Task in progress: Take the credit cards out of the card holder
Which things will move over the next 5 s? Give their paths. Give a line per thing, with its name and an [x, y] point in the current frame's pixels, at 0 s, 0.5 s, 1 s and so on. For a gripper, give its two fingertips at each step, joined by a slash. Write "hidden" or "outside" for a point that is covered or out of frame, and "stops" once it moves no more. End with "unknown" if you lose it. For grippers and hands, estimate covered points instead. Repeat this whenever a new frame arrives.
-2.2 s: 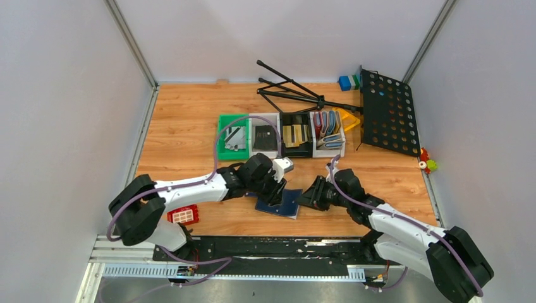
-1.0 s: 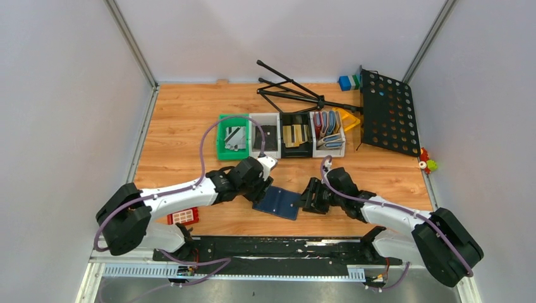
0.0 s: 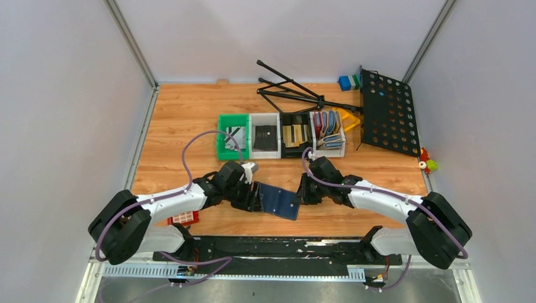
robot's left gripper: [251, 207]/[263, 210] [256, 202]/[268, 204] [261, 201]/[271, 202] [246, 205]/[261, 205] [249, 215]/[263, 208] [256, 216]/[268, 206] [261, 211]/[271, 201] [258, 210]/[266, 201] [260, 205]/[261, 204] [263, 201]/[263, 201] [265, 196]/[265, 196]
robot's right gripper: [293, 202]/[293, 202] [290, 203]/[290, 203] [288, 202]/[288, 202] [287, 201]/[287, 201] [287, 201]/[287, 201] [288, 202]/[288, 202] [284, 206]/[284, 206] [280, 210]/[280, 210] [278, 211]/[278, 211] [285, 204]/[286, 204] [290, 196]/[291, 195]

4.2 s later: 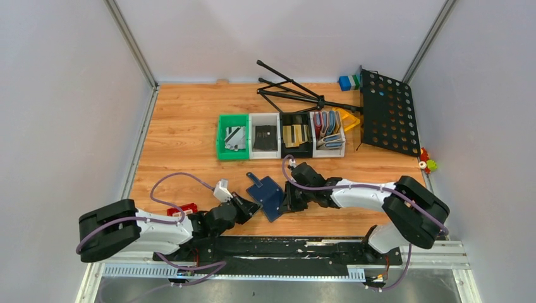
robot's left gripper: [261, 204]/[261, 204] [263, 201]/[263, 201] [260, 195]/[260, 195] [250, 198]/[250, 198] [270, 194]/[270, 194] [281, 205]/[286, 207] [251, 200]/[259, 202] [236, 207]/[250, 206] [237, 208]/[250, 206] [244, 205]/[257, 203] [245, 207]/[259, 204]
robot's right gripper: [279, 211]/[279, 211] [289, 200]/[291, 199] [288, 194]/[289, 193] [282, 195]/[282, 195] [286, 196]/[286, 196] [307, 189]/[309, 189] [294, 190]/[299, 190] [275, 187]/[287, 184] [277, 183]/[277, 183] [279, 186]/[279, 186] [278, 192]/[278, 192]

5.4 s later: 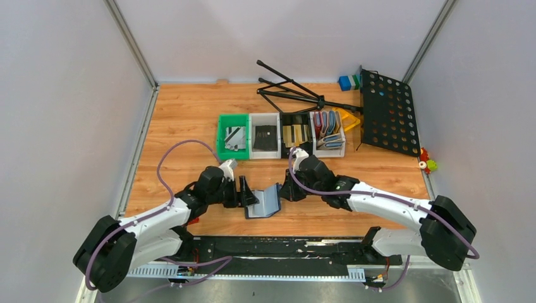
robot's left gripper: [245, 202]/[259, 201] [245, 200]/[250, 200] [247, 199]/[251, 199] [247, 198]/[251, 198] [246, 198]/[250, 199] [234, 194]/[247, 195] [250, 195]/[266, 202] [264, 200]/[279, 207] [268, 203]/[279, 208] [270, 207]/[274, 208] [248, 199]/[259, 200]
robot's right gripper: [279, 194]/[279, 194] [282, 196]/[282, 196] [290, 204]/[303, 204] [278, 203]/[287, 205] [286, 205]/[287, 206] [288, 200]/[289, 201] stops

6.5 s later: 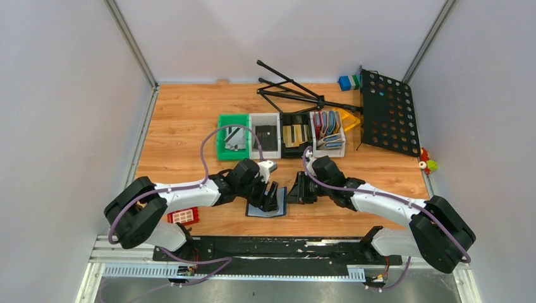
robot's left gripper: [266, 202]/[279, 209] [265, 202]/[271, 205] [245, 193]/[251, 195] [238, 194]/[255, 198] [233, 193]/[251, 197] [230, 193]/[250, 196] [229, 192]/[250, 195] [239, 202]/[256, 203] [245, 200]/[254, 201] stops

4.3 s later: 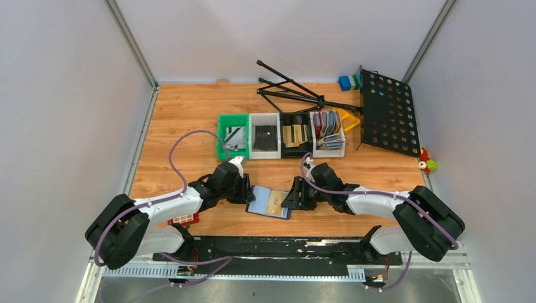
blue card holder: [269, 202] [268, 201] [266, 201] [265, 200] [263, 197] [262, 196] stops
robot's left gripper: [248, 198]/[255, 199] [248, 198]/[256, 198] [247, 199]/[255, 199] [239, 202]/[250, 203] [256, 201]/[261, 202] [258, 198]/[262, 199] stops
robot's right gripper: [282, 206]/[290, 207] [279, 206]/[286, 209] [278, 206]/[281, 207] [277, 202]/[278, 202] [274, 200]/[275, 200] [271, 198]/[272, 198] stops

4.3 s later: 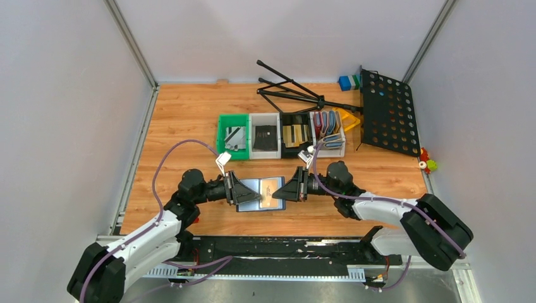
blue card holder: [260, 194] [260, 194] [260, 194] [261, 195] [261, 197] [262, 197] [263, 197] [265, 199] [269, 195] [273, 202] [273, 204]
robot's left gripper: [260, 196]/[261, 196] [260, 195]/[261, 195] [260, 193]/[260, 193] [260, 195]/[261, 195] [262, 196]/[262, 196] [262, 196]/[263, 196] [264, 197]/[264, 197] [261, 197]/[261, 197] [258, 201]/[258, 201] [257, 210]/[257, 210] [260, 209]/[260, 209]
robot's right gripper: [272, 196]/[273, 196] [271, 195]/[271, 195] [271, 196]/[271, 197] [271, 197]/[271, 198] [271, 198]/[272, 198] [271, 198]/[271, 198] [270, 200]/[271, 201] [271, 202]/[271, 202] [272, 196]/[274, 196] [279, 206]/[281, 206] [278, 206]/[283, 206]

